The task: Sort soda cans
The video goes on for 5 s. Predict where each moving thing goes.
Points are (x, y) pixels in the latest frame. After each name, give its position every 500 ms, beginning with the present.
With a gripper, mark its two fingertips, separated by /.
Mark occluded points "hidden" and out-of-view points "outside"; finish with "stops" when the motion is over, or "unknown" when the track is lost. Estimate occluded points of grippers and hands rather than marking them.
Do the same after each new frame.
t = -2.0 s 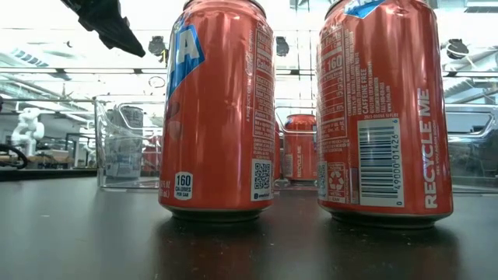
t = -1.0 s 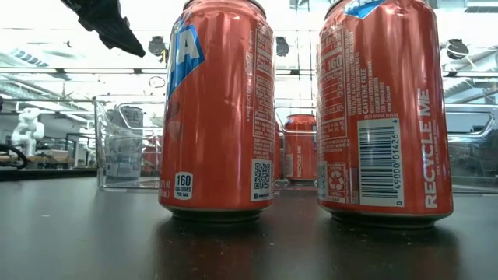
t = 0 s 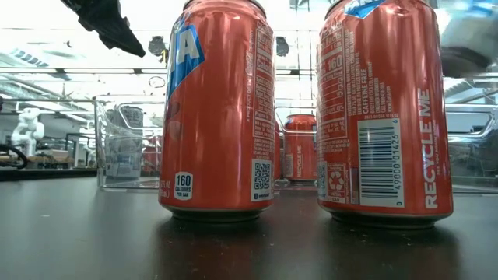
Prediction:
silver and blue soda can: (469, 31) (417, 4) (416, 39) hidden hidden hidden hidden hidden hidden hidden hidden
robot's left gripper: (145, 55)/(142, 50) (145, 55)/(142, 50) (145, 55)/(142, 50) (145, 55)/(142, 50) (145, 55)/(142, 50) (145, 55)/(142, 50) (145, 55)/(142, 50) (145, 55)/(142, 50) (145, 55)/(142, 50) (153, 46)/(151, 40) (162, 33)/(162, 25)
robot's right gripper: outside outside/(435, 6) (406, 45)/(434, 51) (399, 81)/(425, 82) (382, 102)/(403, 103) (377, 121)/(399, 122) (375, 122)/(401, 122) (375, 97)/(405, 103) (387, 63)/(420, 76) (421, 53)/(461, 68) (454, 66)/outside

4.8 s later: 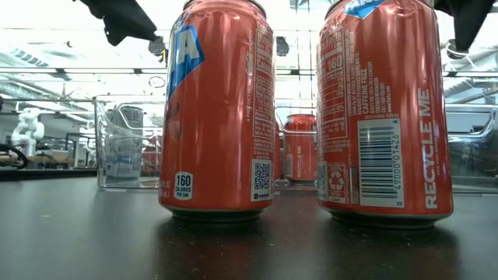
robot's left gripper: (158, 38)/(157, 30) (166, 36)/(168, 27) (158, 47)/(174, 25) (171, 40)/(185, 15) (219, 74)/(232, 59) (238, 107)/(243, 101) (238, 126)/(233, 122) (242, 136)/(237, 133) (238, 130)/(234, 127) (239, 128)/(236, 128) (237, 133)/(234, 132)
robot's right gripper: (461, 53)/outside (457, 92)/outside (482, 97)/outside (465, 91)/outside (448, 92)/outside (418, 100)/(476, 119) (407, 104)/(463, 122) stops

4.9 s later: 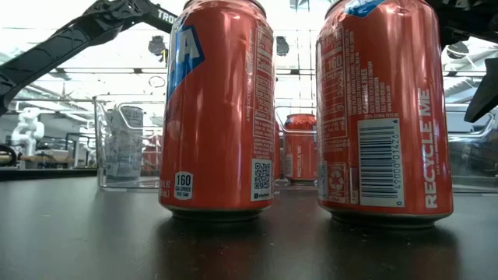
robot's left gripper: (237, 133)/(234, 132) (238, 139)/(235, 137) (238, 144)/(236, 141) (237, 143)/(235, 141) (224, 122)/(224, 119) (201, 84)/(205, 75) (187, 79)/(193, 68) (198, 107)/(206, 101) (208, 127)/(219, 123) (208, 132)/(219, 128) (209, 131)/(221, 127)
robot's right gripper: (407, 105)/(464, 122) (402, 105)/(458, 122) (401, 105)/(457, 122) (401, 105)/(457, 122) (403, 106)/(456, 122) (405, 106)/(453, 121) (413, 105)/(459, 120) (430, 99)/(476, 117) (433, 97)/(479, 117) (430, 93)/(478, 116) (427, 90)/(477, 115)

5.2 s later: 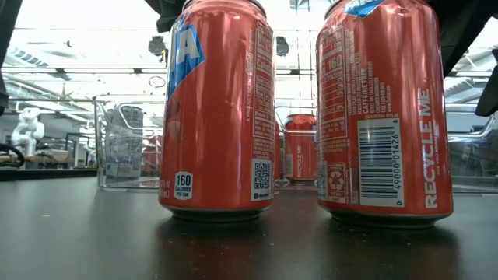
robot's left gripper: (213, 130)/(226, 125) (213, 130)/(227, 125) (211, 116)/(223, 109) (228, 106)/(242, 96) (240, 100)/(256, 89) (241, 98)/(258, 89) (248, 73)/(266, 61) (256, 107)/(275, 98) (254, 135)/(275, 127) (254, 141)/(274, 134) (249, 152)/(268, 147)
robot's right gripper: (427, 90)/(477, 115) (427, 90)/(477, 115) (427, 91)/(477, 115) (420, 88)/(470, 114) (419, 88)/(469, 114) (419, 88)/(470, 114) (419, 91)/(475, 116) (413, 95)/(471, 117) (409, 95)/(467, 118) stops

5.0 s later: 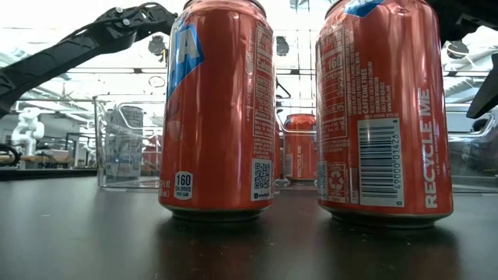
robot's left gripper: (249, 152)/(268, 147) (249, 148)/(265, 143) (233, 89)/(248, 84) (184, 65)/(197, 57) (157, 100)/(172, 88) (168, 121)/(183, 111) (176, 141)/(191, 134) (175, 144)/(192, 138) stops
robot's right gripper: (407, 94)/(466, 118) (405, 92)/(465, 117) (405, 91)/(461, 116) (403, 90)/(450, 114) (406, 90)/(450, 114) (400, 85)/(447, 112) stops

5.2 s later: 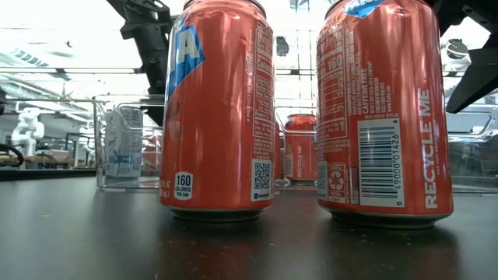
robot's left gripper: (176, 138)/(193, 132) (171, 105)/(190, 96) (150, 71)/(159, 48) (130, 73)/(146, 57) (123, 87)/(138, 74) (120, 97)/(144, 88) (124, 93)/(148, 87) (120, 111)/(146, 108) (107, 120)/(135, 120) (109, 127)/(135, 128) (110, 127)/(130, 128)
robot's right gripper: (398, 83)/(446, 111) (399, 81)/(445, 111) (390, 53)/(428, 87) (350, 15)/(385, 59) (339, 22)/(375, 63) (329, 32)/(365, 69) (328, 40)/(361, 73) (328, 40)/(361, 73) (332, 41)/(365, 75) stops

